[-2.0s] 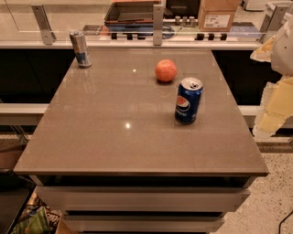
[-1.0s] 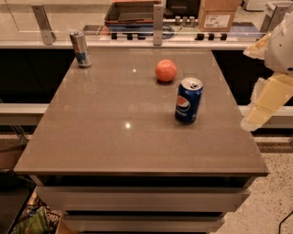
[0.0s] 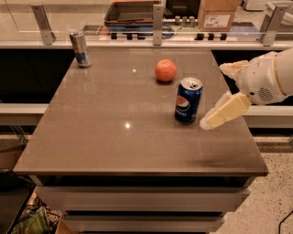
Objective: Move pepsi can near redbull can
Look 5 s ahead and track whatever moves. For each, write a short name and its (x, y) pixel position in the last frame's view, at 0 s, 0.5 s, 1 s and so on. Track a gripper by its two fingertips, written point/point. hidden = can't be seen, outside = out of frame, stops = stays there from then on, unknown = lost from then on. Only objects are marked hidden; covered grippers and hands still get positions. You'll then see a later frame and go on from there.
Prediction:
blue pepsi can: (189, 101) (189, 101) (189, 101) (189, 101) (189, 101) (186, 102) (183, 103) (182, 103) (181, 103) (181, 86) (177, 66)
robot gripper: (203, 125)/(220, 67) (192, 123)/(213, 72) (185, 122)/(210, 75) (179, 124)/(204, 79) (172, 125)/(198, 80) (171, 117)/(193, 85) (170, 109)/(189, 90) (170, 108)/(188, 90) (169, 108)/(187, 90) (168, 89)/(186, 74) (164, 68)/(182, 54)

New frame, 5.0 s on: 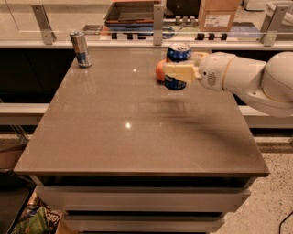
blue pepsi can: (177, 66) (168, 48) (154, 33) (142, 30) (129, 31) (117, 33) (109, 37) (105, 40) (103, 45) (101, 50) (102, 53)
robot gripper: (164, 68)/(182, 54) (154, 48)/(171, 37) (141, 34)/(157, 24) (130, 30)/(145, 21) (117, 32)/(132, 23) (106, 35)/(120, 24) (98, 39)/(111, 27) (95, 42)/(107, 31) (92, 47)/(104, 36) (91, 52)/(103, 41) (92, 54)/(104, 44)

